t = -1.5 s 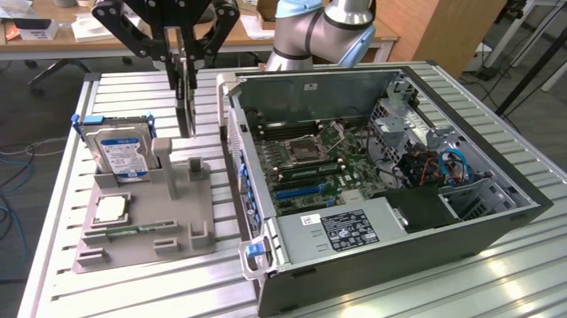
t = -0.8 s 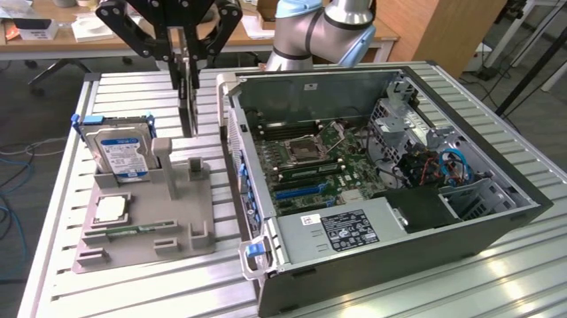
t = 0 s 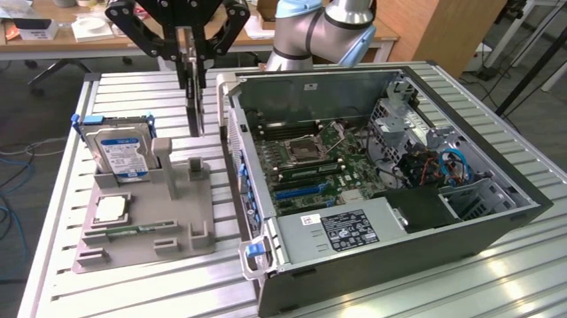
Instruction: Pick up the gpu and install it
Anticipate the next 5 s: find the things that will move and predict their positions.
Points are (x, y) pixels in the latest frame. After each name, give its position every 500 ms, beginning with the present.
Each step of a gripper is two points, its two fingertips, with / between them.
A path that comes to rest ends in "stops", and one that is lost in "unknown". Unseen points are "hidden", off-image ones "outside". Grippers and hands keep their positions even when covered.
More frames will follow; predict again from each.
graphics card with black cooler: (193, 92) (197, 92) (201, 91) (205, 91) (210, 91) (215, 90) (220, 90) (228, 90) (235, 89) (240, 89) (247, 88)
gripper: (201, 89)/(186, 90) (203, 89)/(189, 90) (207, 89)/(193, 90) (211, 89)/(197, 89) (214, 88)/(200, 89) (217, 88)/(203, 89) (225, 88)/(212, 88) (233, 87)/(219, 88) (239, 87)/(226, 87) (244, 86)/(230, 87) (249, 86)/(236, 86)

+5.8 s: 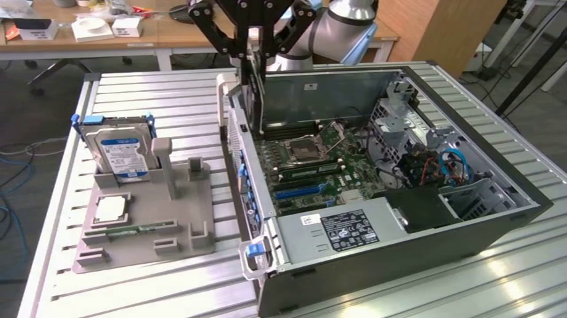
graphics card with black cooler: (256, 87) (265, 87) (275, 86) (287, 86) (299, 86) (311, 86) (324, 86) (334, 86) (343, 86) (351, 86) (352, 86)
gripper: (258, 85)/(245, 86) (267, 85)/(254, 85) (277, 84)/(264, 85) (288, 83)/(275, 84) (300, 82)/(288, 83) (312, 82)/(300, 82) (325, 81)/(313, 81) (336, 80)/(325, 80) (345, 79)/(334, 80) (354, 79)/(343, 79) (356, 78)/(346, 79)

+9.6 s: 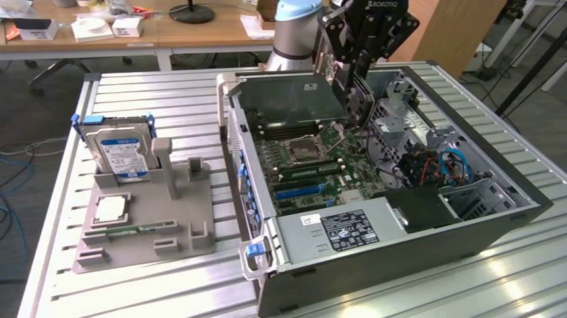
graphics card with black cooler: (349, 89) (348, 89) (346, 89) (345, 88) (344, 88) (343, 88) (342, 88) stops

